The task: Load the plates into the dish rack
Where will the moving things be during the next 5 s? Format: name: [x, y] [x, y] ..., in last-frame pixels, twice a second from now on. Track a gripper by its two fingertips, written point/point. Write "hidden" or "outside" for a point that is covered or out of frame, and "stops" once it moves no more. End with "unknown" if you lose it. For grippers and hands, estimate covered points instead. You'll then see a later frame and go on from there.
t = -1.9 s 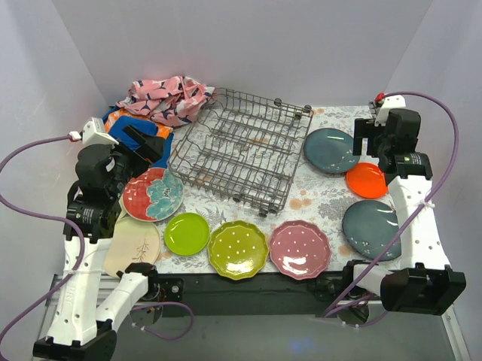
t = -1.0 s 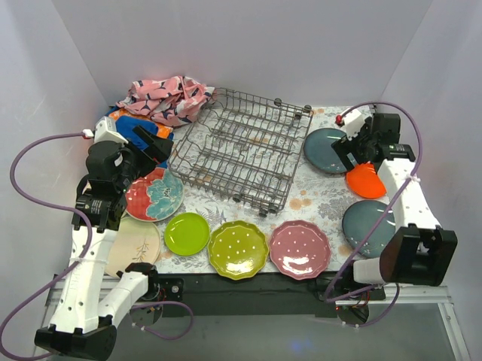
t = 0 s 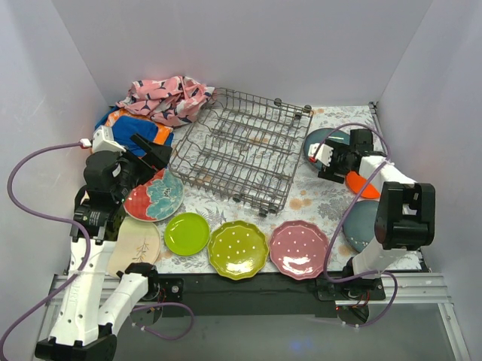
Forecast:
dark teal plate: [332, 150] [332, 149] [333, 147] [334, 145] [342, 150] [344, 143] [330, 140] [306, 143] [287, 146] [266, 139] [233, 132]
robot's left gripper: [149, 163]/[170, 146] [153, 165]/[172, 148] [162, 169]/[179, 151] [178, 167]/[192, 148] [193, 164]/[203, 144] [214, 163]/[225, 143] [236, 159]/[247, 138] [260, 153]/[273, 133] [261, 152]/[267, 146] [250, 152]/[252, 151] [206, 136]/[208, 134]
robot's right gripper: [330, 175]/[334, 155] [331, 175]/[333, 158] [331, 168]/[331, 165] [336, 158]/[336, 158] [343, 165]/[343, 165] [345, 162]/[345, 162] [336, 159]/[336, 159] [304, 164]/[304, 164] [293, 166]/[293, 166] [284, 174]/[285, 166] [280, 171]/[290, 147]

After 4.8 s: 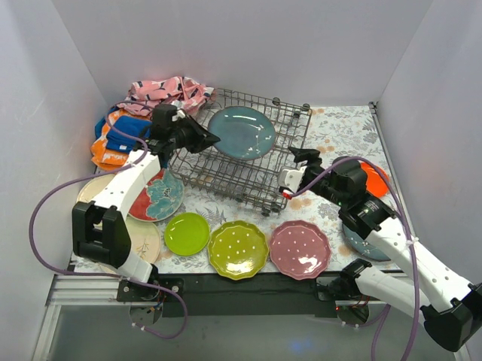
dark teal plate: [242, 133] [214, 131] [196, 124] [192, 119] [198, 121] [205, 124] [208, 126] stops
robot's left gripper: [219, 140]/[220, 139] [189, 133]/[191, 132] [172, 117]/[175, 117] [174, 113]/[176, 114] [181, 113]/[184, 114] [191, 115]/[194, 116] [196, 117]/[199, 118] [197, 109]/[208, 113] [189, 103]/[208, 106] [180, 117]/[207, 114] [181, 154]/[205, 145]
robot's right gripper: [281, 168]/[288, 147] [284, 174]/[301, 150] [293, 170]/[311, 152] [296, 172]/[315, 155] [298, 173]/[317, 155] [299, 175]/[318, 158] [299, 176]/[318, 160] [298, 179]/[317, 162] [296, 185]/[313, 166] [309, 189]/[327, 173] [340, 183]/[358, 172]

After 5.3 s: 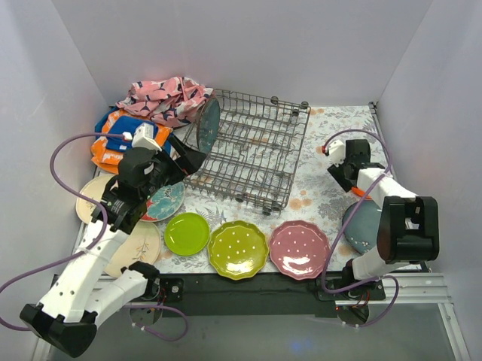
small orange plate: [368, 181] [368, 177] [368, 170] [363, 148] [334, 139] [296, 147] [279, 149] [252, 144] [225, 128] hidden hidden
robot's left gripper: [184, 165]/[205, 154] [190, 169]/[208, 154] [199, 169]/[214, 154] [220, 167]/[232, 152] [251, 160]/[262, 143] [275, 166]/[288, 150] [277, 158]/[278, 156] [245, 151]/[247, 149] [216, 130]/[219, 130] [213, 124]/[216, 125] [213, 128]/[216, 129]
robot's right gripper: [349, 185]/[361, 175] [351, 188]/[357, 183] [354, 185]/[354, 185] [354, 162]/[354, 162] [328, 156]/[328, 156] [296, 169]/[296, 169] [288, 173]/[288, 173] [281, 197]/[290, 170] [301, 186]/[320, 168] [306, 183]/[327, 168] [309, 184]/[331, 170]

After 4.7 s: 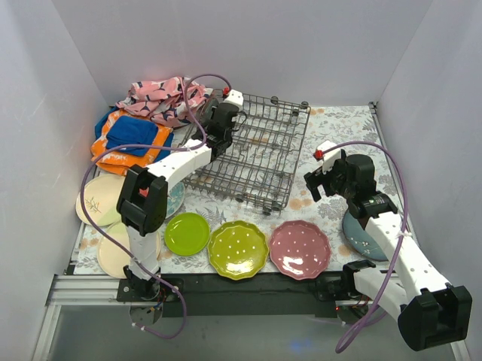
robot's left gripper: [213, 123]/[216, 124] [213, 127]/[215, 128] [213, 129]/[215, 130] [213, 136]/[215, 137] [210, 136]/[216, 138] [207, 134]/[213, 136] [205, 129]/[212, 131] [204, 127]/[210, 128] [204, 118]/[214, 119] [208, 113]/[227, 113] [208, 143]/[228, 141]
robot's right gripper: [308, 184]/[329, 169] [310, 186]/[332, 172] [311, 187]/[332, 173] [311, 186]/[333, 173] [311, 186]/[333, 173] [311, 187]/[333, 173] [311, 186]/[333, 173] [311, 186]/[333, 173] [310, 187]/[332, 173] [307, 203]/[324, 184] [309, 228]/[315, 203]

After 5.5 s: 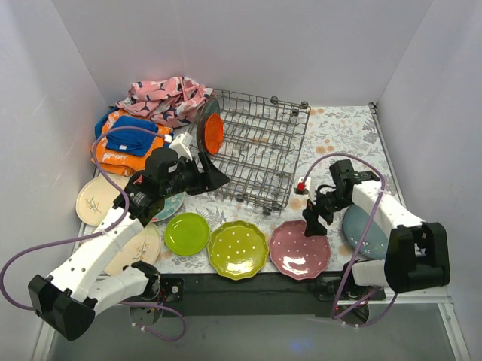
pink polka-dot plate: [300, 250] [300, 250] [300, 250] [305, 248] [307, 245] [302, 241] [298, 241] [295, 245] [290, 248] [285, 239] [273, 200]
robot's left gripper: [213, 182]/[229, 178] [220, 191]/[234, 187] [230, 197]/[241, 193] [238, 201]/[247, 197] [254, 216]/[265, 215] [268, 236]/[283, 239] [267, 232]/[281, 237] [272, 236]/[280, 239] [269, 240]/[273, 241] [262, 229]/[266, 231] [247, 199]/[251, 199]
robot's right gripper: [305, 235]/[308, 217] [302, 228]/[307, 216] [303, 227]/[304, 224] [308, 222]/[308, 222] [309, 217]/[309, 217] [303, 210]/[303, 210] [299, 210]/[299, 210] [293, 209]/[293, 209] [292, 207]/[292, 207] [308, 175]/[313, 165] [325, 158]/[334, 148]

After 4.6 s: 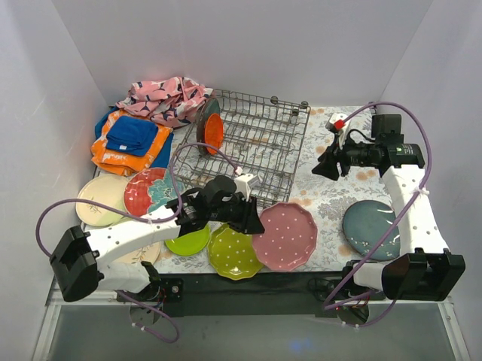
pink polka-dot plate: [284, 236] [271, 192] [264, 154] [248, 132] [234, 120] [226, 122] [223, 123] [223, 125] [224, 128] stops
robot's left gripper: [260, 227]/[264, 229] [245, 190]/[249, 191] [238, 155]/[242, 155] [224, 122]/[229, 121] [214, 121]/[220, 121] [211, 120]/[216, 120] [208, 115]/[213, 116] [208, 118]/[214, 120] [210, 123]/[215, 124] [210, 129]/[215, 130] [210, 121]/[222, 123]
robot's right gripper: [312, 170]/[318, 160] [326, 158]/[335, 147] [326, 161]/[336, 151] [325, 165]/[335, 156] [325, 168]/[334, 160] [324, 172]/[334, 164] [324, 173]/[334, 165] stops

